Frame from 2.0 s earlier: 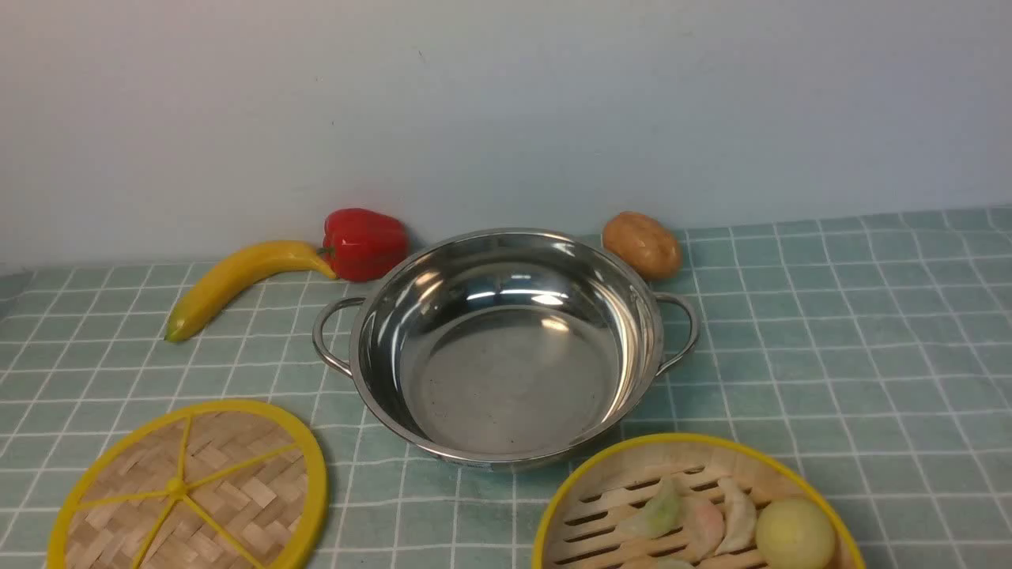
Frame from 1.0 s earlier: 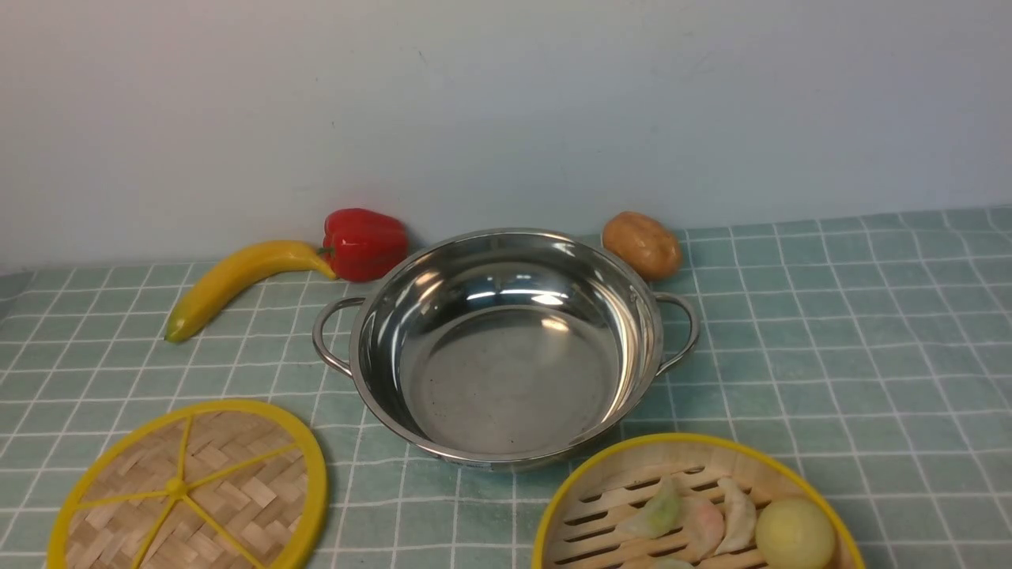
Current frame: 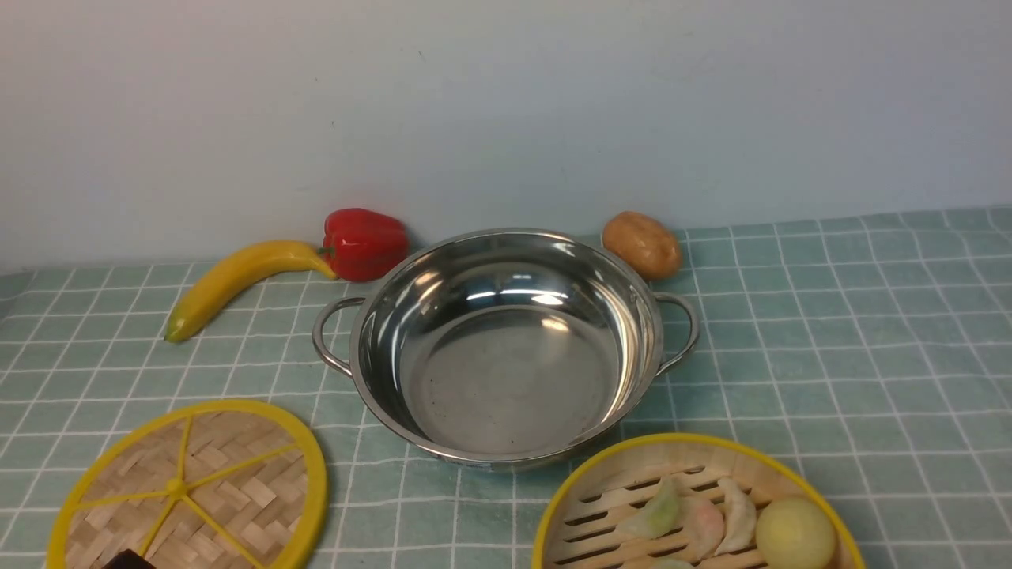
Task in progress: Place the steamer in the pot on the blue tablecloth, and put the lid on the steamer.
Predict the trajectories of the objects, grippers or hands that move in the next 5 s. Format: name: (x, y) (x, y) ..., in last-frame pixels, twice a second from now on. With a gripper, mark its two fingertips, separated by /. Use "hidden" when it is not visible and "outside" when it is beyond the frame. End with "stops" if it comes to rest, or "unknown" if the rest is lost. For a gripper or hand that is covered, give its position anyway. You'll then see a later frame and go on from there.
yellow-rimmed bamboo steamer with dumplings: (699, 567) (699, 567) (699, 567) (699, 567) (699, 567) (699, 567) (699, 567) (699, 567) (699, 567) (713, 567) (762, 567)
robot's left gripper: outside/(140, 567) outside outside outside outside/(14, 435) outside/(35, 435) stops
robot's right gripper: outside outside outside outside (976, 543)/outside (784, 514)/(819, 507) (860, 545)/(899, 536) (844, 540)/(881, 529) (839, 560)/(875, 548) (852, 563)/(870, 557) (874, 565)/(886, 561)

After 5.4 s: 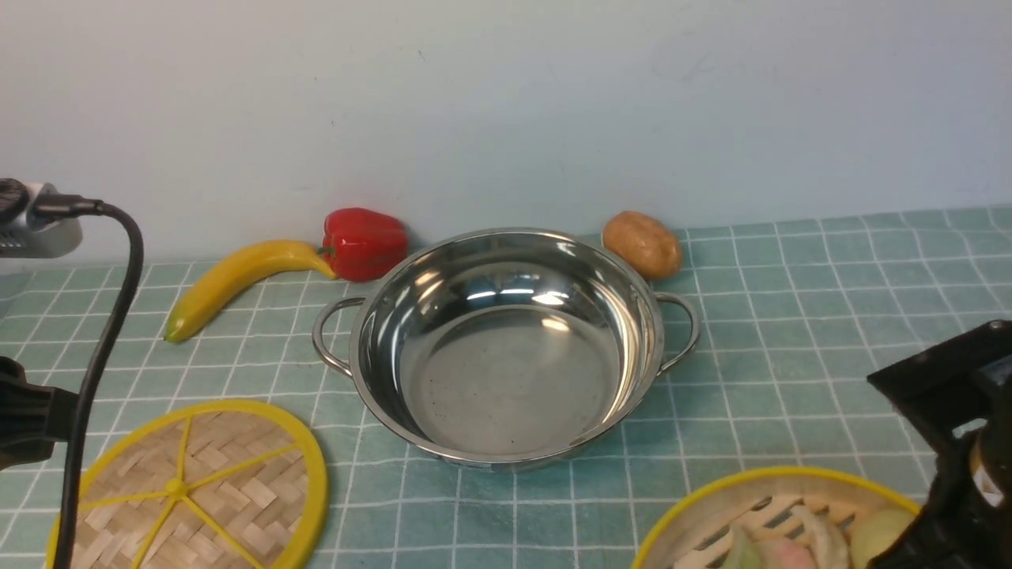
yellow-rimmed bamboo steamer with dumplings: (802, 567) (670, 428) (539, 287) (508, 289) (502, 326) (501, 344) stops
yellow-rimmed woven bamboo lid: (187, 499) (187, 499) (187, 499) (187, 499) (187, 499) (187, 499) (187, 499) (187, 499) (185, 500) (182, 501) (144, 422)
robot's left gripper: outside/(35, 436) outside/(35, 436) outside/(35, 437) outside/(35, 437) outside/(35, 437) (15, 422)/(65, 424) (113, 405)/(154, 408) (141, 472)/(177, 476) (157, 464)/(192, 468) (168, 493)/(195, 496) (56, 430)/(78, 433)
robot's right gripper: (953, 566)/(966, 561) (899, 367)/(913, 362) (679, 208)/(690, 204) (594, 229)/(603, 226) (596, 289)/(604, 286) (584, 293)/(610, 284) (616, 146)/(666, 134) outside outside outside outside

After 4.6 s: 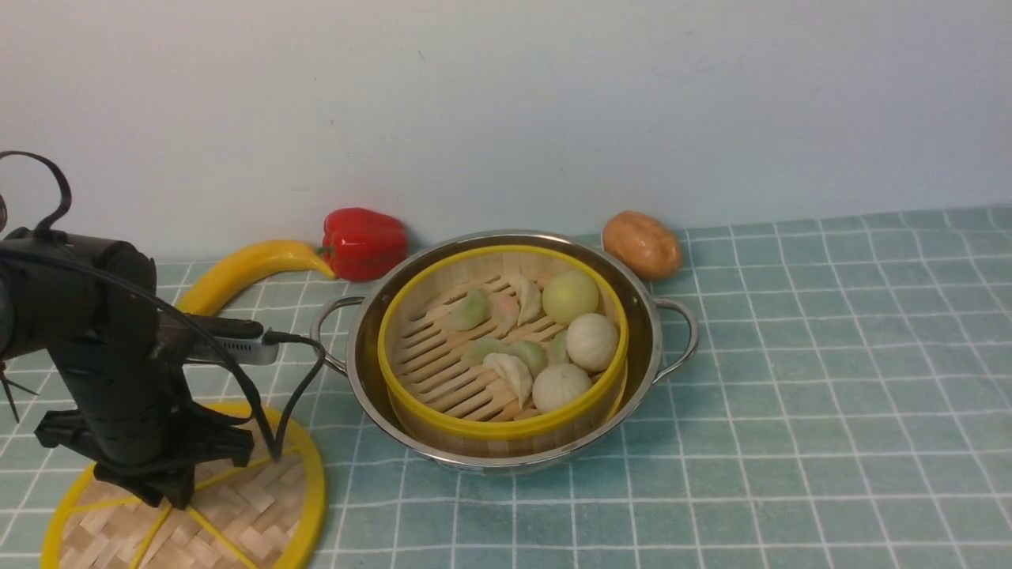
yellow-rimmed woven bamboo lid: (182, 501) (189, 368) (388, 242) (492, 306) (515, 335) (504, 335) stops
robot's left gripper: (168, 495)/(187, 496) (44, 366)/(67, 368) (412, 211)/(429, 216) (473, 278)/(488, 282) (505, 290)/(519, 296) (495, 288)/(510, 294) (494, 288)/(509, 293) (490, 287)/(506, 292) (489, 293)/(504, 298) (490, 297)/(505, 302) (470, 260)/(515, 278)

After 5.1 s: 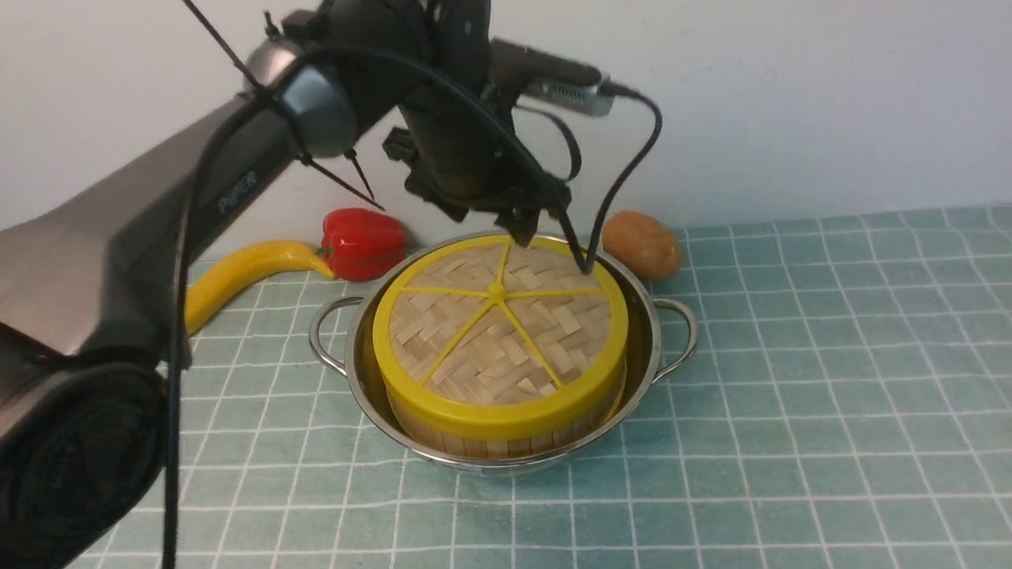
robot's left gripper: (470, 213)/(526, 235) outside (131, 299)/(131, 299) (88, 450)/(89, 451) outside/(7, 467) outside outside outside stops

